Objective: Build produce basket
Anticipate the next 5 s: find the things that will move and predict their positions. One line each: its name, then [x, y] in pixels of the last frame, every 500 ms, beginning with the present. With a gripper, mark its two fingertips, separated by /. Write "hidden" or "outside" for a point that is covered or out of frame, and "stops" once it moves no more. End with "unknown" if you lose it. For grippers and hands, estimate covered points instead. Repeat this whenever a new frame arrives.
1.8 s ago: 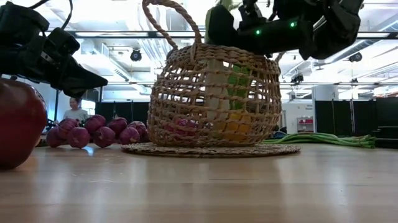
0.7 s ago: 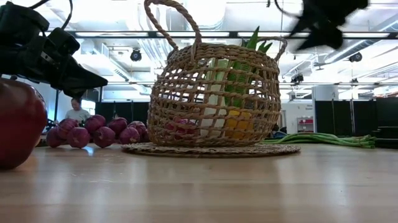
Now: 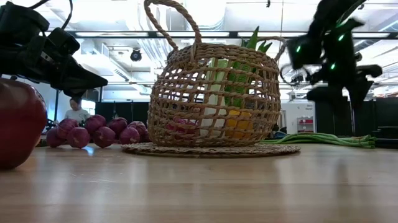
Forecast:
bunch of long green beans: [316, 139] [316, 139] [315, 139] [329, 140] [328, 139] [319, 141] [316, 141] [327, 141] [333, 141] stops
robot's right gripper: [334, 125]/[349, 117] [340, 144]/[352, 137] [346, 150]/[347, 149] [348, 147]/[349, 146] [345, 147]/[351, 142] [331, 147]/[351, 138] [319, 155]/[341, 151] [335, 164]/[341, 163] [332, 151]/[337, 150] [330, 151]/[348, 146] [329, 160]/[346, 156]

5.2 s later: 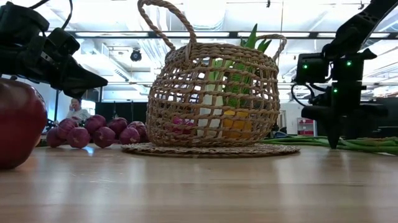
bunch of long green beans: [334, 142] [334, 140] [328, 120] [310, 92] [328, 122] [340, 142] [341, 144] [335, 133] [321, 105] [307, 77] [281, 45]
robot's right gripper: [337, 165]/[349, 162] [345, 161]/[346, 161] [319, 111]/[320, 111] [300, 65]/[301, 65] [327, 125]/[328, 125] [340, 151]/[347, 148] [349, 156]/[366, 153] [362, 171]/[370, 169] [350, 148]/[351, 148] [316, 86]/[317, 86] [306, 11]/[307, 11]

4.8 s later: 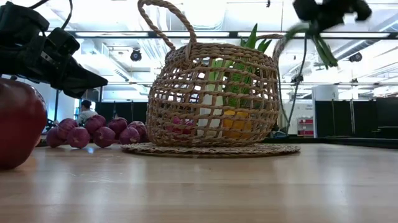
bunch of long green beans: [299, 61] [254, 21] [218, 33] [186, 36] [171, 43] [167, 51] [166, 60] [170, 70] [171, 78] [172, 81] [172, 83]
robot's right gripper: [306, 39]/[307, 39] outside [217, 12]/[218, 12] [196, 11]/[197, 11] [192, 0]/[192, 1] [192, 25]/[193, 25] [206, 33]/[206, 33] [209, 49]/[210, 50] [211, 72]/[213, 74] [223, 61]/[233, 62] [191, 70]/[207, 70]

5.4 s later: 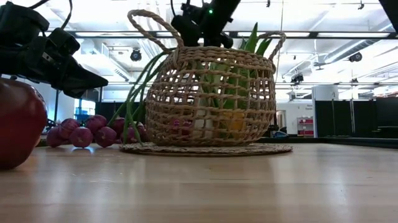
bunch of long green beans: [170, 87] [175, 75] [177, 70] [173, 77] [169, 85] stops
red apple: [9, 123] [9, 123] [9, 123] [9, 123] [9, 123] [9, 123] [9, 123] [9, 123] [24, 130] [30, 131] [77, 82]
robot's right gripper: [182, 64]/[196, 65] [192, 52]/[193, 53] [207, 47]/[208, 47] [210, 61]/[216, 61] [218, 21]/[228, 25] [166, 22]/[173, 36] [8, 29]/[62, 52] outside/[18, 70] outside/[23, 113] outside/[23, 119] [45, 74]/[70, 74]

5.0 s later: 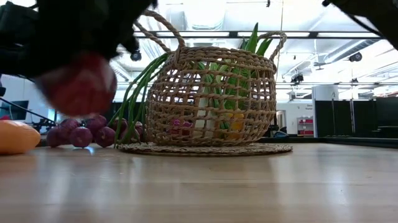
red apple: [77, 82] [131, 76] [186, 71] [229, 70] [235, 88] [239, 99] stops
robot's left gripper: [105, 86]/[105, 86] [105, 86]/[105, 86] [105, 86]/[105, 86] [105, 86]/[105, 86] [105, 86]/[105, 86] [104, 86]/[104, 86] [105, 86]/[105, 86] [105, 86]/[105, 86] [105, 86]/[105, 86] [108, 75]/[108, 75] [103, 28]/[103, 28]
robot's right gripper: [45, 74]/[70, 74] [165, 1]/outside [219, 31]/[232, 28] [213, 57]/[226, 58] [209, 65]/[222, 65] [210, 51]/[225, 57] outside/[233, 6] [303, 21]/[274, 54] [266, 184]/[263, 168] [238, 149]/[243, 139] [237, 148]/[243, 138]

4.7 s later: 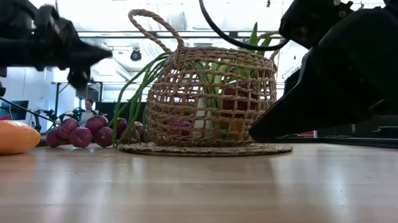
robot's left gripper: [111, 57]/[111, 57] [96, 31]/[96, 31] outside outside outside outside outside outside outside outside outside
robot's right gripper: [237, 148]/[243, 138] [238, 148]/[244, 138] [239, 151]/[244, 138] [239, 152]/[244, 138] [240, 153]/[244, 140] [240, 153]/[245, 140] [287, 137]/[280, 122] [299, 123]/[297, 111] [296, 120]/[296, 109] [295, 119]/[295, 108] [301, 117]/[299, 106]

